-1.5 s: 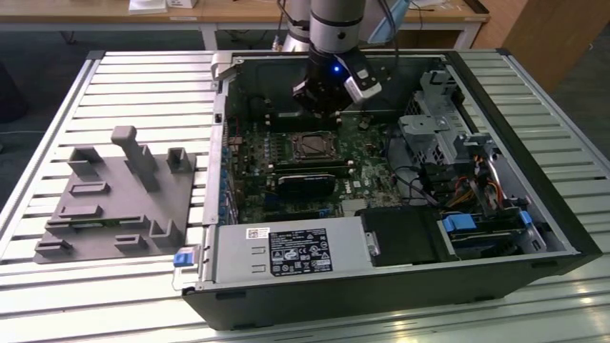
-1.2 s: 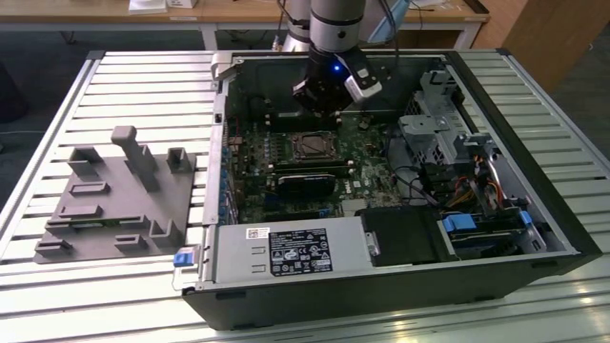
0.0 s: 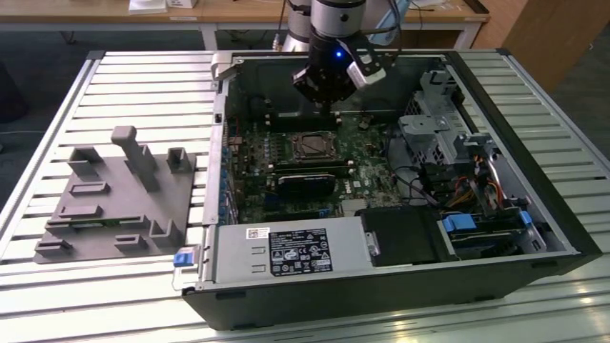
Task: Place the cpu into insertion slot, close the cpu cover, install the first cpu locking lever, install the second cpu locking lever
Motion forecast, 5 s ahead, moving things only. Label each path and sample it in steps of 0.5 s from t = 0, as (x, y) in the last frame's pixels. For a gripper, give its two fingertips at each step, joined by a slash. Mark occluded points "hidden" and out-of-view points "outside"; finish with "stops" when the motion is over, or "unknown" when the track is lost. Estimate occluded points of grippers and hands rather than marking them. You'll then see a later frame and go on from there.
gripper: (324, 120)/(323, 120) (324, 115)/(324, 115) (325, 116)/(324, 116) (326, 121)/(326, 121) (327, 127)/(327, 127) (327, 133)/(327, 133) (326, 133)/(325, 133) (325, 133)/(325, 133) (325, 136)/(325, 136) stops

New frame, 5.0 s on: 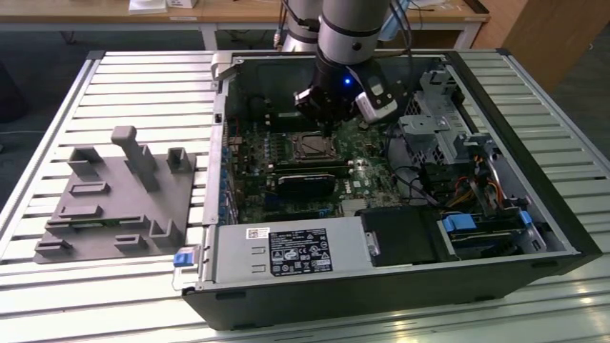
gripper: (325, 138)/(325, 138) (325, 139)/(325, 139) (325, 140)/(325, 140) (325, 142)/(325, 142) (326, 145)/(325, 145) (326, 147)/(326, 147) (326, 149)/(326, 149) (326, 150)/(325, 150) (323, 152)/(323, 152) (319, 153)/(318, 153) (317, 155)/(317, 155)

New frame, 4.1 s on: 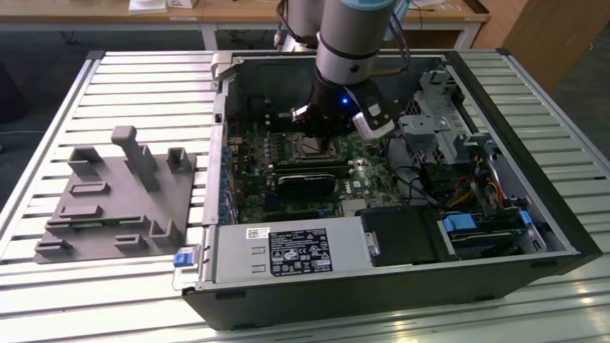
gripper: (322, 152)/(322, 152) (318, 153)/(318, 153) (316, 156)/(316, 156) (311, 157)/(311, 157) (307, 159)/(307, 159) (307, 159)/(307, 159) (307, 159)/(307, 159) (307, 159)/(306, 159) (306, 160)/(306, 160) stops

